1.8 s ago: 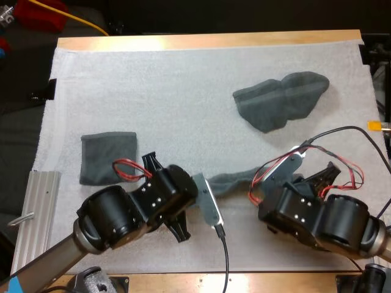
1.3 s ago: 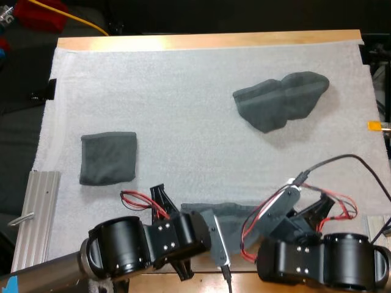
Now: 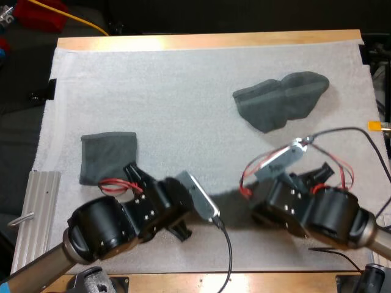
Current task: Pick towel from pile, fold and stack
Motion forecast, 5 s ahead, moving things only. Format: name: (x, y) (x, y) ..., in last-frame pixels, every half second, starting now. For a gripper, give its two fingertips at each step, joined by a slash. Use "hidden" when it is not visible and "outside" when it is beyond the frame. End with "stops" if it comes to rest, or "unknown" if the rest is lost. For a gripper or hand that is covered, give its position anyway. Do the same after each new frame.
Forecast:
dark grey towel: (231, 208) (227, 175) (225, 164) stops
robot's left gripper: (178, 185)/(178, 185) (186, 148)/(186, 148) (188, 128)/(188, 128) (166, 104)/(190, 119) (149, 98)/(177, 112) (136, 126)/(168, 137) (122, 159)/(153, 168) (115, 192)/(145, 201) (121, 219)/(149, 226) (139, 220)/(164, 225) (143, 223)/(168, 228)
robot's right gripper: (281, 173)/(281, 172) (276, 137)/(276, 137) (267, 126)/(267, 125) (263, 117)/(277, 105) (271, 121)/(304, 94) (281, 143)/(321, 116) (292, 165)/(337, 140) (305, 186)/(352, 163) (302, 211)/(345, 194) (282, 213)/(321, 204) (270, 208)/(302, 209)

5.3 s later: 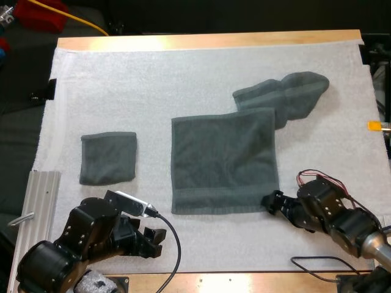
robot's left gripper: (143, 223)/(168, 228) (144, 224)/(168, 228) (144, 224)/(169, 229) (144, 224)/(169, 229) (157, 215)/(180, 217) (167, 206)/(191, 205) (168, 199)/(190, 196) (175, 208)/(196, 203) (184, 210)/(202, 206) (187, 210)/(190, 210) (178, 211)/(179, 211)
robot's right gripper: (264, 202)/(295, 205) (258, 197)/(284, 201) (265, 194)/(280, 197) (273, 195)/(274, 195) (277, 201)/(277, 201) (276, 202)/(277, 202) (277, 203)/(278, 203) (277, 203)/(278, 203) (277, 203)/(278, 203) (277, 203)/(278, 203) (273, 204)/(273, 203)

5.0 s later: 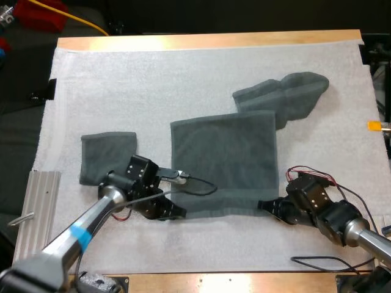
dark grey towel: (224, 167) (222, 175) (218, 198) (216, 216) (215, 215) (215, 205) (215, 199) (216, 198) stops
robot's left gripper: (178, 211)/(179, 211) (172, 212)/(173, 212) (171, 238)/(172, 238) (166, 267)/(166, 267) (174, 258)/(174, 258) (172, 219)/(172, 219) (171, 205)/(171, 205) (169, 199)/(169, 199) (169, 190)/(170, 190) (165, 187)/(171, 188) (162, 172)/(186, 175)
robot's right gripper: (273, 204)/(273, 203) (273, 203)/(274, 202) (274, 221)/(275, 220) (273, 248)/(273, 247) (265, 227)/(266, 226) (261, 203)/(262, 203) (263, 187)/(264, 187) (262, 179)/(263, 179) (261, 172)/(262, 172) (262, 169)/(263, 169) (238, 158)/(264, 154)

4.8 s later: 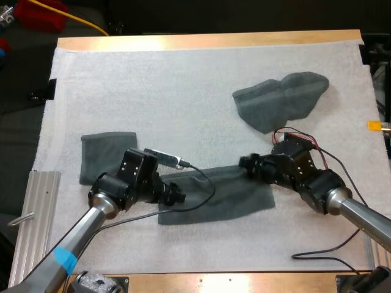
dark grey towel: (216, 195) (216, 195) (216, 195) (216, 195) (216, 195) (216, 195) (216, 195) (216, 196) (217, 196) (231, 196) (250, 195)
robot's left gripper: (160, 183)/(184, 186) (157, 164)/(182, 170) (152, 182)/(177, 188) (150, 198)/(174, 203) (155, 201)/(177, 207) (154, 204)/(177, 209) (154, 204)/(177, 210) (155, 205)/(177, 210) (156, 206)/(178, 211) (157, 207)/(179, 212) (160, 214)/(181, 219)
robot's right gripper: (243, 159)/(262, 158) (245, 160)/(273, 152) (262, 181)/(290, 168) (270, 189)/(299, 174) (284, 179)/(310, 172) (270, 191)/(289, 184) (262, 188)/(280, 185) (248, 189)/(265, 187) (249, 191)/(260, 191) (274, 189)/(275, 189) (305, 191)/(306, 191)

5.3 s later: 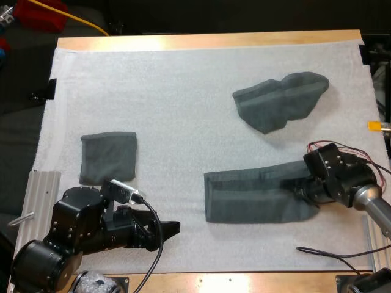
dark grey towel: (261, 194) (249, 195) (236, 196) (234, 196) stops
robot's left gripper: (160, 217)/(180, 221) (160, 217)/(180, 221) (160, 217)/(180, 221) (159, 218)/(180, 222) (159, 218)/(180, 222) (159, 218)/(180, 222) (159, 218)/(180, 222) (159, 217)/(180, 222) (162, 208)/(183, 213) (174, 191)/(196, 193) (181, 182)/(204, 180)
robot's right gripper: (307, 189)/(308, 189) (263, 185)/(264, 185) (230, 189)/(231, 189) (225, 195)/(226, 195) (210, 191)/(221, 190) (193, 203)/(210, 199) (209, 202)/(229, 192) (236, 204)/(261, 188) (252, 203)/(280, 187) stops

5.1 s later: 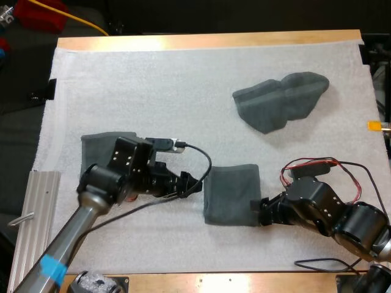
dark grey towel: (232, 195) (232, 195) (232, 195) (233, 195) (235, 196) (226, 191) (194, 169) (159, 146) (128, 137) (112, 140) (108, 143)
robot's left gripper: (183, 182)/(206, 179) (190, 185)/(212, 180) (201, 198)/(223, 195) (211, 204)/(233, 199) (225, 210)/(242, 207) (232, 203)/(233, 203) (196, 174)/(197, 174) (167, 142)/(168, 142) (130, 138)/(131, 139) (122, 142)/(124, 142) (102, 154)/(105, 154)
robot's right gripper: (253, 203)/(281, 187) (253, 203)/(281, 187) (253, 203)/(281, 187) (253, 203)/(281, 187) (253, 203)/(281, 187) (249, 200)/(276, 185) (233, 197)/(258, 180) (232, 199)/(256, 183) stops

